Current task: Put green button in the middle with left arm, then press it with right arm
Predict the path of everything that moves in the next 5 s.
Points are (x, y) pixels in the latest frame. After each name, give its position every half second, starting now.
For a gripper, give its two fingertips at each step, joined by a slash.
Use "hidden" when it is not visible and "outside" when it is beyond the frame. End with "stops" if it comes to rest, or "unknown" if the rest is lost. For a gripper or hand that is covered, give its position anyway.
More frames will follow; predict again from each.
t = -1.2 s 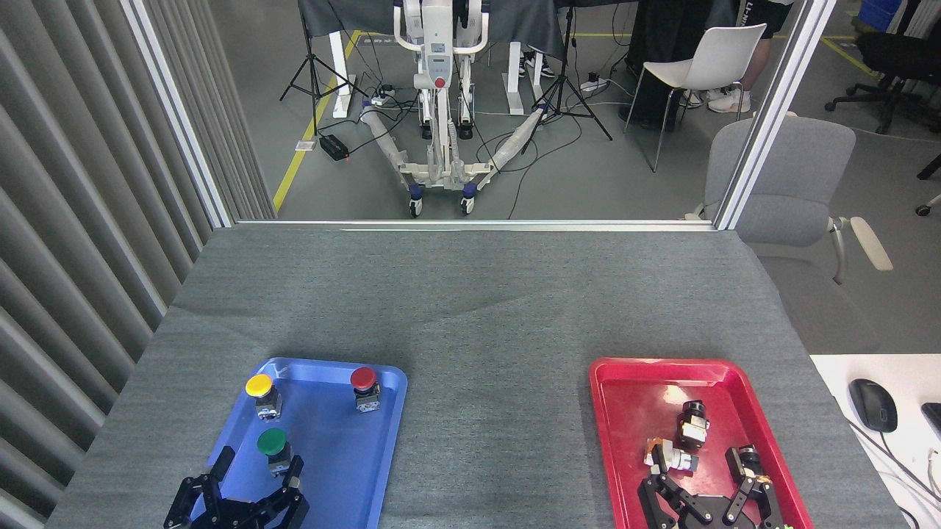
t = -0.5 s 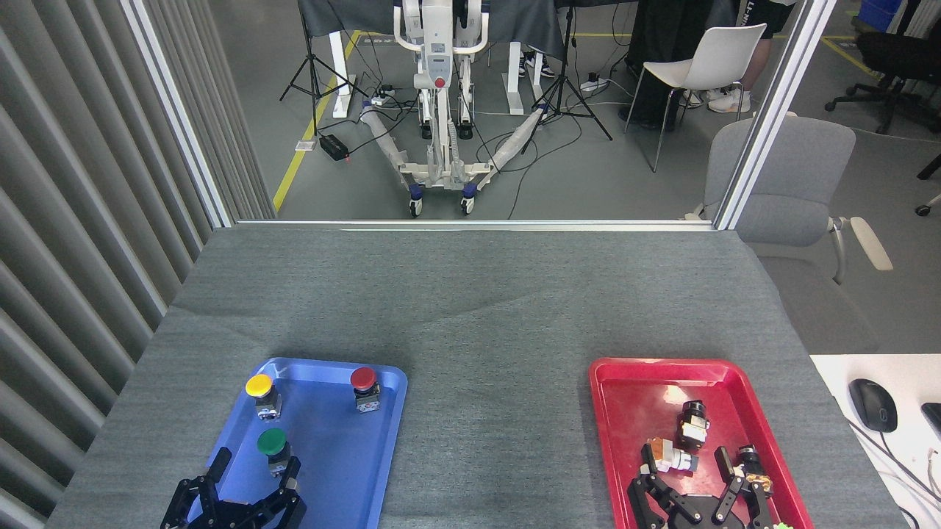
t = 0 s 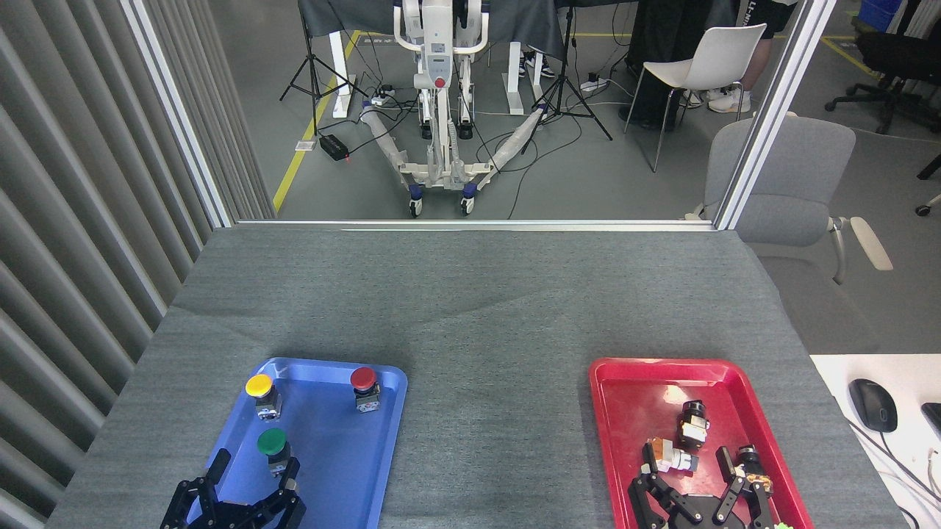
green push button: (275, 451) (275, 451) (275, 451) (275, 451) (279, 449) (284, 445) (305, 440) (377, 430) (460, 439) (503, 451) (503, 451)
robot's left gripper: (227, 445)/(291, 452) (227, 445)/(291, 452) (227, 444)/(291, 452) (213, 471)/(278, 469) (235, 462)/(294, 460) (250, 448)/(305, 446) (277, 429)/(299, 428) (375, 406)/(375, 406) (508, 427)/(508, 427) (485, 417)/(533, 453) (374, 399)/(434, 424)
robot's right gripper: (716, 446)/(648, 445) (712, 443)/(643, 443) (714, 443)/(645, 443) (718, 443)/(649, 443) (720, 443)/(651, 442) (724, 444)/(654, 445) (724, 444)/(654, 445) (724, 444)/(655, 444) (722, 444)/(653, 444) (713, 444)/(645, 444) (675, 431)/(640, 431)

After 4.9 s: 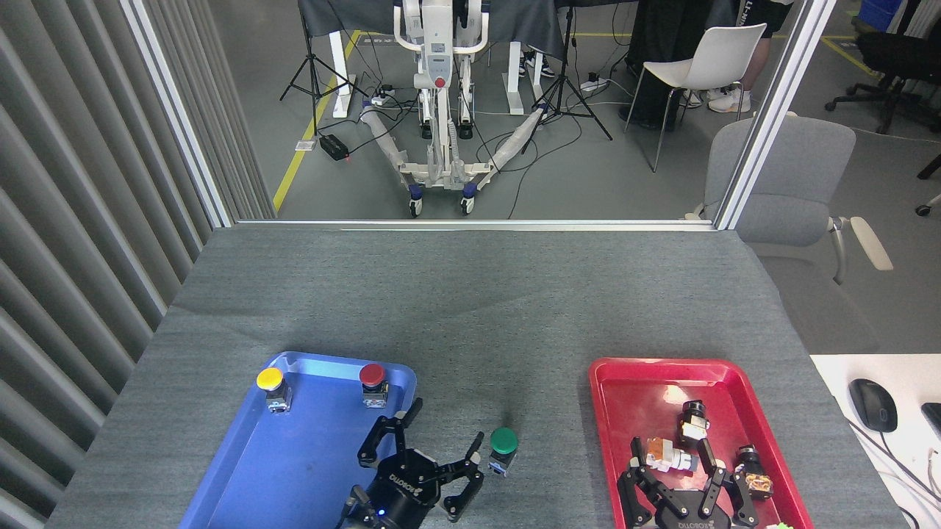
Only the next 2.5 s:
robot's left gripper: (420, 395)/(477, 424) (227, 447)/(292, 444) stops
robot's right gripper: (689, 434)/(644, 434) (599, 422)/(599, 422) (520, 423)/(520, 423) (502, 440)/(502, 440) (597, 419)/(535, 426) (693, 442)/(627, 444)

